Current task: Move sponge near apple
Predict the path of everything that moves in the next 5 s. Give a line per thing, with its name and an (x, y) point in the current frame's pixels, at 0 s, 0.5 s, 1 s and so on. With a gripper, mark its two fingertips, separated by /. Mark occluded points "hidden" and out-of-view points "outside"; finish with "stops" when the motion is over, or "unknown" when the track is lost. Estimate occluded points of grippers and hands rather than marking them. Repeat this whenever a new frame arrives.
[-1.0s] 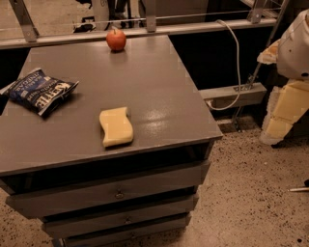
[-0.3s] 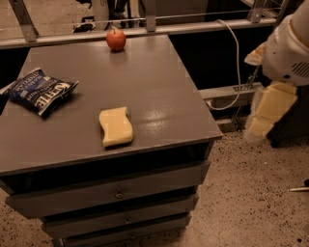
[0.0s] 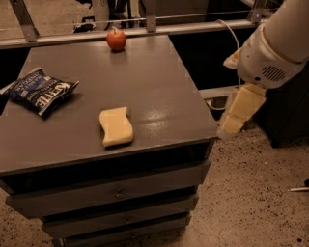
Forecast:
yellow sponge: (116, 127) (116, 127) (116, 127) (116, 127) (116, 127) (116, 127) (117, 126) (133, 106) (141, 96) (141, 91) (143, 77)
robot gripper with yellow fingers: (223, 136)/(225, 64) (189, 136)/(198, 72) (159, 141)/(175, 81) (140, 149)/(159, 90) (125, 155)/(146, 97) (117, 149)/(134, 107) (118, 140)/(128, 118) (137, 119)/(144, 99) (143, 108)/(151, 89) (144, 103)/(151, 85) (146, 89)/(153, 72)

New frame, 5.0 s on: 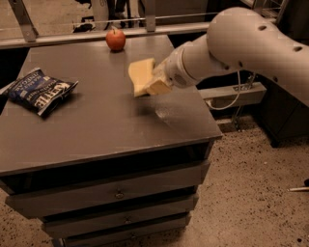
yellow sponge: (143, 77) (136, 62) (128, 53) (130, 50) (134, 50) (134, 50) (133, 49) (135, 55) stops
robot gripper with yellow fingers: (146, 89)/(153, 72) (139, 72)/(146, 57) (132, 62)/(138, 48) (133, 57)/(139, 44) (136, 56)/(141, 43) (135, 55)/(141, 43) (133, 53)/(139, 42) (128, 60)/(143, 35) (129, 63)/(148, 30) (141, 64)/(163, 28) (153, 65)/(179, 27)

